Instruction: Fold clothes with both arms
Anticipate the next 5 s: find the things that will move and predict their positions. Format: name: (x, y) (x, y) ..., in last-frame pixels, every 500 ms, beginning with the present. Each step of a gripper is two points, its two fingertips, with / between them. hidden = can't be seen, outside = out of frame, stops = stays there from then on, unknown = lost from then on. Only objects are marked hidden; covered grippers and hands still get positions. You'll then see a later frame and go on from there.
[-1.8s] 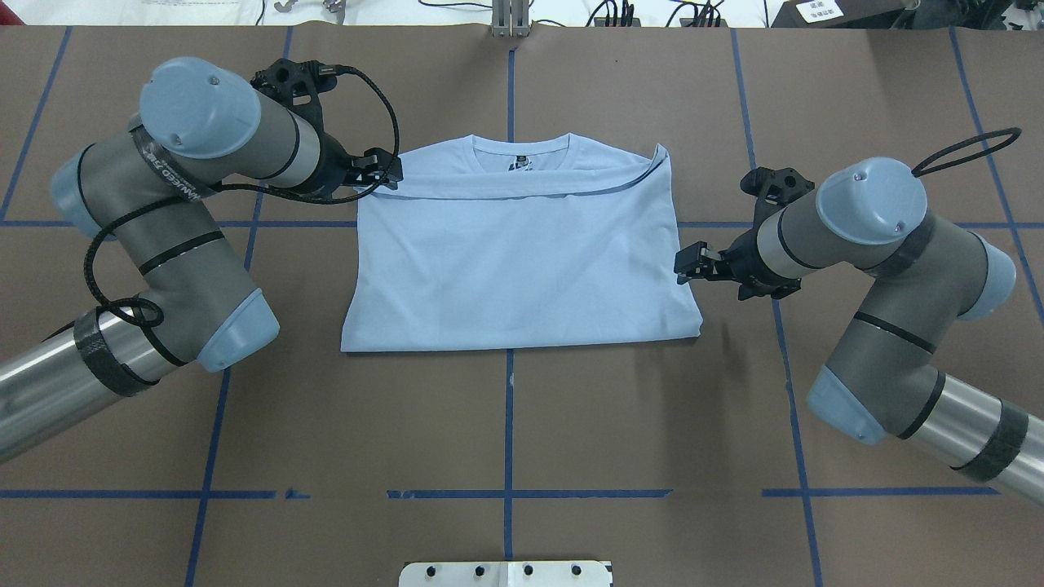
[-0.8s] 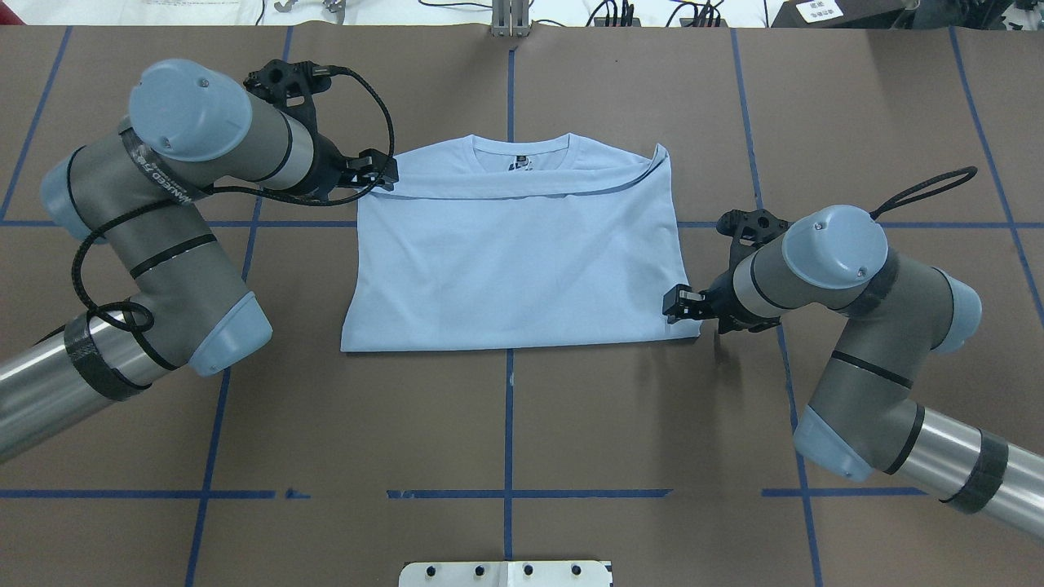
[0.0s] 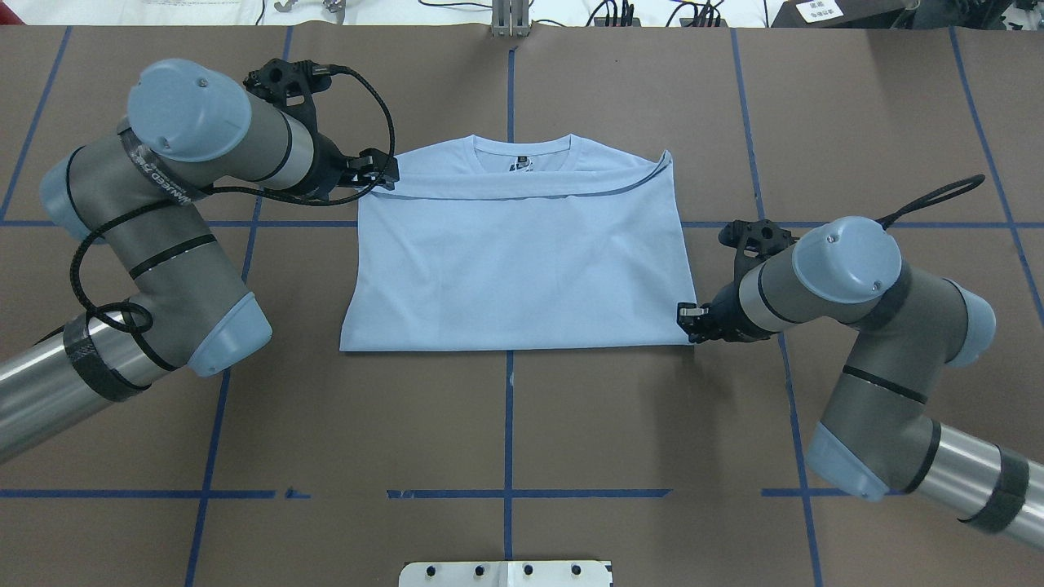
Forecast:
light blue T-shirt: (519, 251) (550, 301) (580, 373) (587, 393) stops
robot's left gripper: (330, 192)/(390, 183) (328, 191)/(389, 181) (325, 192)/(385, 182) (325, 197)/(385, 187) (347, 245)/(405, 229) (360, 324)/(416, 297) (352, 364)/(406, 337) (351, 368)/(398, 344) (355, 367)/(399, 346) (359, 371)/(399, 351) (368, 369)/(391, 358)
robot's right gripper: (691, 336)/(693, 336) (695, 438)/(696, 438) (685, 561)/(687, 561) outside (648, 454)/(712, 464) (658, 376)/(720, 393) (656, 368)/(718, 385) stops

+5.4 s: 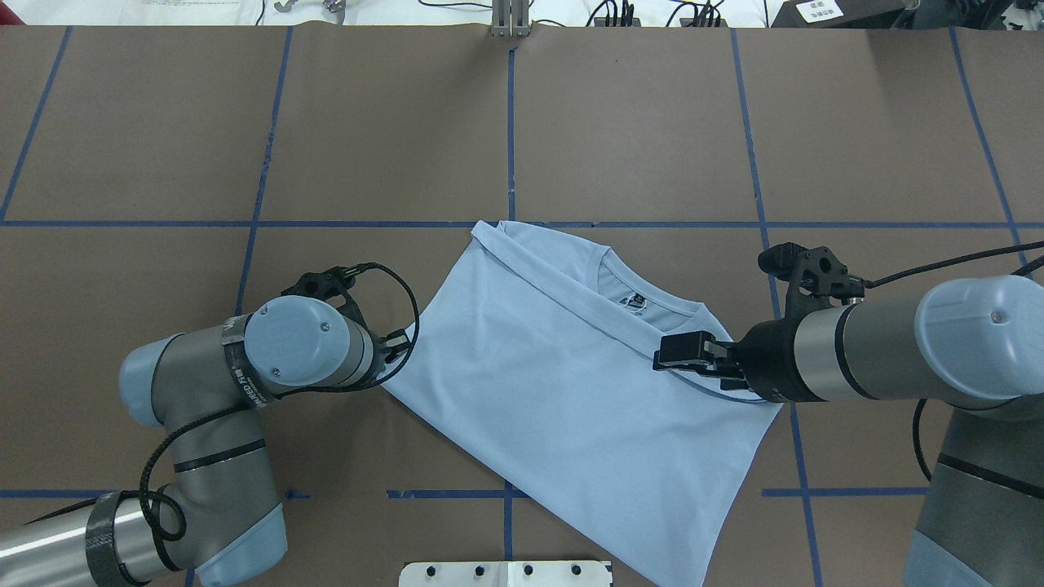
light blue T-shirt: (587, 393) (551, 365) (515, 337) (501, 310) (494, 284) (489, 276) stops
robot's left gripper: (376, 365)/(383, 362) (378, 347)/(379, 347) (345, 235)/(346, 234) (378, 141)/(378, 141) (421, 102)/(422, 102) (384, 89)/(423, 84) (343, 114)/(398, 115) (318, 140)/(373, 146) (314, 145)/(369, 151) (317, 148)/(372, 153) (321, 149)/(376, 155)
robot's right gripper: (656, 362)/(718, 380) (658, 357)/(720, 375) (662, 349)/(723, 368) (667, 339)/(728, 359) (665, 334)/(725, 354) (661, 333)/(722, 351) (605, 322)/(670, 334) (559, 345)/(623, 346) (548, 383)/(610, 377) (549, 398)/(610, 389) (561, 400)/(621, 388)

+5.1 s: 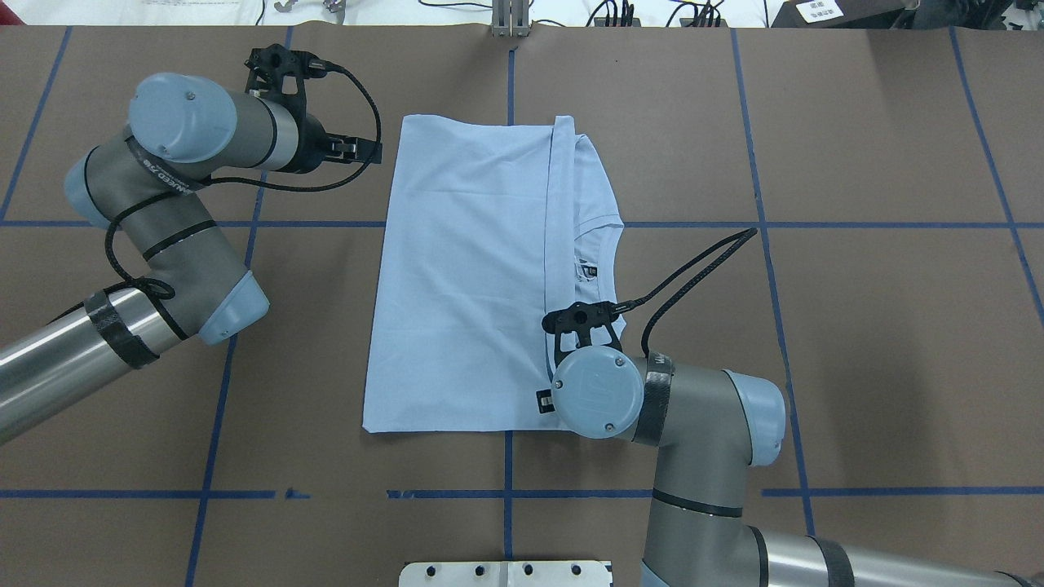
robot's left gripper: (322, 149)/(377, 155) (328, 150)/(382, 156) (335, 155)/(389, 162) (334, 156)/(388, 162) (332, 157)/(387, 164) (331, 158)/(386, 164) (333, 157)/(387, 164) (334, 156)/(388, 163) (338, 158)/(392, 165) (350, 171)/(404, 176) (352, 174)/(405, 179)
robot's right gripper: (563, 399)/(624, 387) (582, 388)/(643, 376) (621, 386)/(683, 371) (579, 353)/(642, 340) (553, 349)/(614, 337) (556, 369)/(616, 358) (561, 364)/(621, 354) (562, 363)/(622, 353) (574, 359)/(634, 349) (616, 350)/(676, 342) (610, 313)/(672, 307)

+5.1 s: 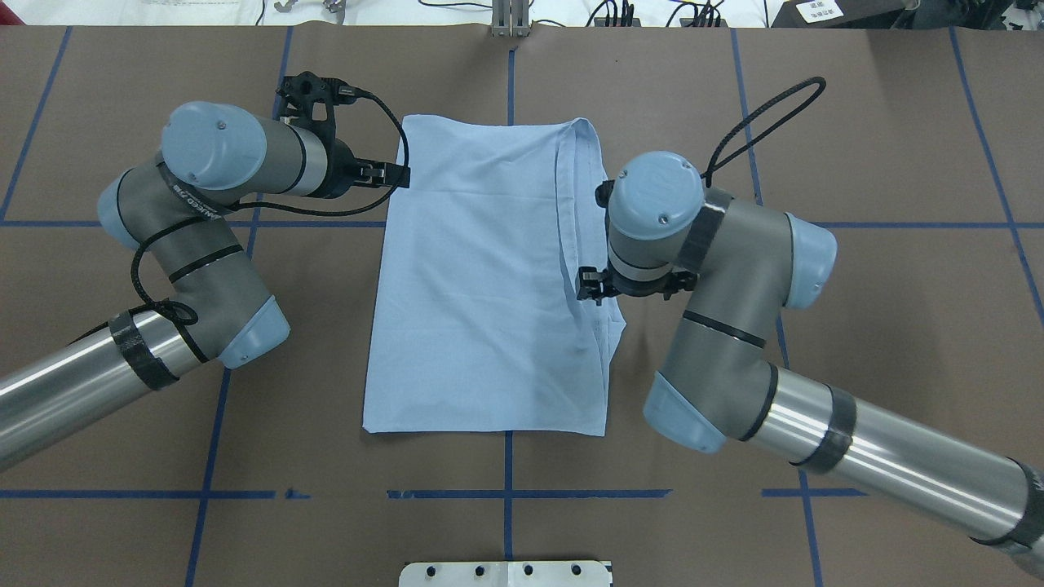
robot's left gripper: (351, 174)/(405, 179) (351, 174)/(404, 180) (349, 175)/(403, 181) (350, 174)/(404, 180) (352, 174)/(405, 179) (353, 173)/(407, 178) (355, 171)/(409, 177) (356, 172)/(409, 177) (361, 190)/(414, 190) (357, 262)/(412, 243) (356, 371)/(412, 342)
robot's right gripper: (601, 301)/(662, 295) (559, 254)/(618, 249) (557, 256)/(613, 251) (559, 265)/(616, 260) (563, 269)/(619, 263) (575, 262)/(630, 255) (595, 246)/(651, 238) (611, 225)/(668, 217) (594, 201)/(654, 193) (621, 243)/(687, 244) (604, 304)/(672, 312)

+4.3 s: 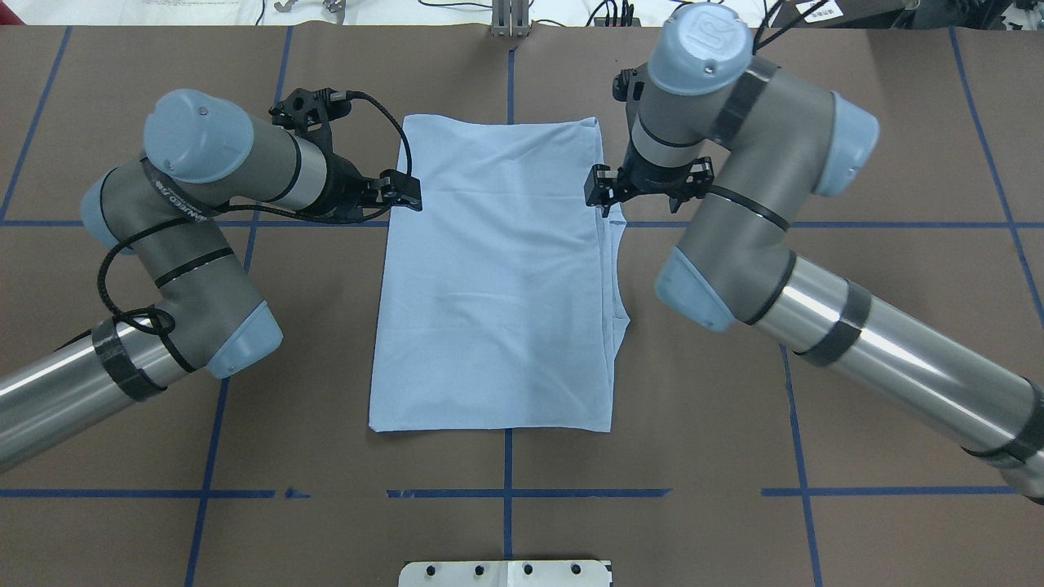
robot's left gripper: (365, 218)/(418, 207) (352, 321)/(407, 295) (360, 404)/(414, 375) (363, 421)/(413, 394) (362, 421)/(407, 397) (369, 419)/(404, 400) (374, 416)/(397, 403) (373, 415)/(396, 402) (375, 423)/(397, 411) (385, 418)/(391, 415) (389, 417)/(390, 416)
robot's right gripper: (606, 214)/(669, 210) (617, 277)/(684, 283) (596, 321)/(665, 329) (594, 328)/(661, 335) stops

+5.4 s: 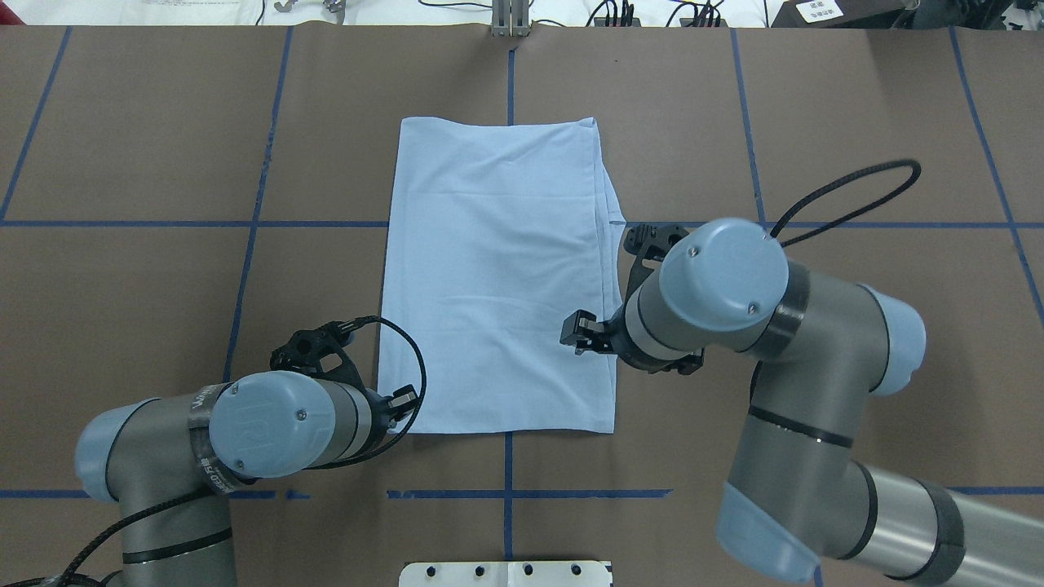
robot's right gripper: (575, 359)/(640, 380) (559, 401)/(612, 442) (571, 391)/(618, 435) (577, 386)/(623, 430) (577, 390)/(623, 434) (572, 394)/(619, 437) (575, 403)/(622, 446) (575, 406)/(620, 447) (585, 405)/(606, 425) (585, 391)/(594, 399) (584, 385)/(586, 387)

